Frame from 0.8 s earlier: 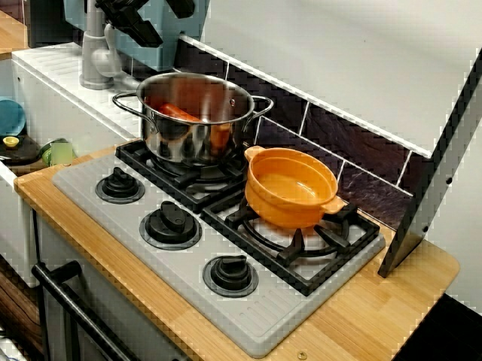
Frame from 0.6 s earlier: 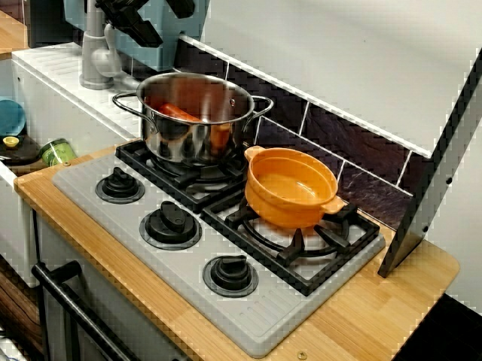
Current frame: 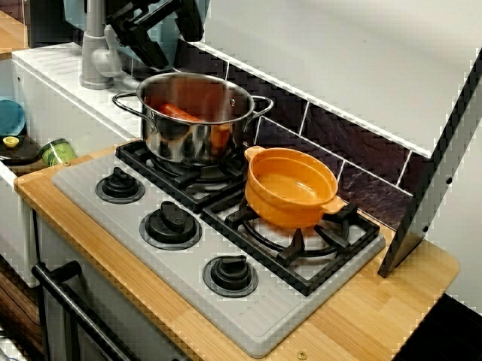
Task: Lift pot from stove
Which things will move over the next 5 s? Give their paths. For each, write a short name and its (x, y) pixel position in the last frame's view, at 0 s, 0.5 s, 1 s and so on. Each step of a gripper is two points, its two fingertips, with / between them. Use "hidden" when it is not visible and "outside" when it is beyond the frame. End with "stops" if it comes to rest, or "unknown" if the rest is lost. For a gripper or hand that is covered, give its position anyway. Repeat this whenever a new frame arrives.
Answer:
orange pot: (291, 187) (291, 187) (291, 187) (291, 187) (291, 187) (291, 187) (291, 187) (291, 187) (291, 187) (286, 182) (281, 175)
black robot gripper: (161, 67)/(194, 39) (172, 76)/(208, 50) (193, 110)/(230, 79) (215, 144)/(251, 107) (227, 165)/(263, 130) (237, 184)/(272, 151) (242, 190)/(277, 158) (240, 195)/(275, 163) (238, 213)/(273, 181) (247, 213)/(267, 189) (250, 211)/(263, 190)

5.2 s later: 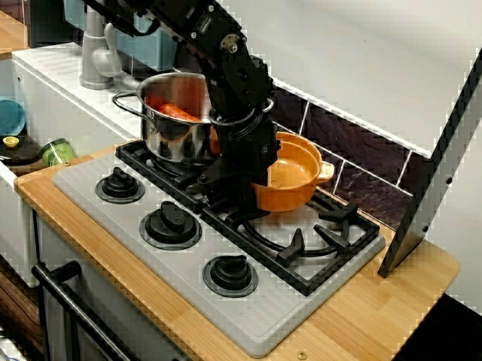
orange pot: (279, 171) (277, 166) (281, 140) (283, 123) (283, 111) (281, 89) (279, 68) (283, 26) (281, 0) stops
black robot gripper: (250, 210)/(262, 190) (249, 203)/(261, 182) (253, 174)/(264, 154) (254, 157)/(266, 135) (254, 147)/(265, 124) (251, 123)/(263, 100) (249, 103)/(260, 78) (253, 60)/(264, 34) (252, 27)/(262, 2) stops

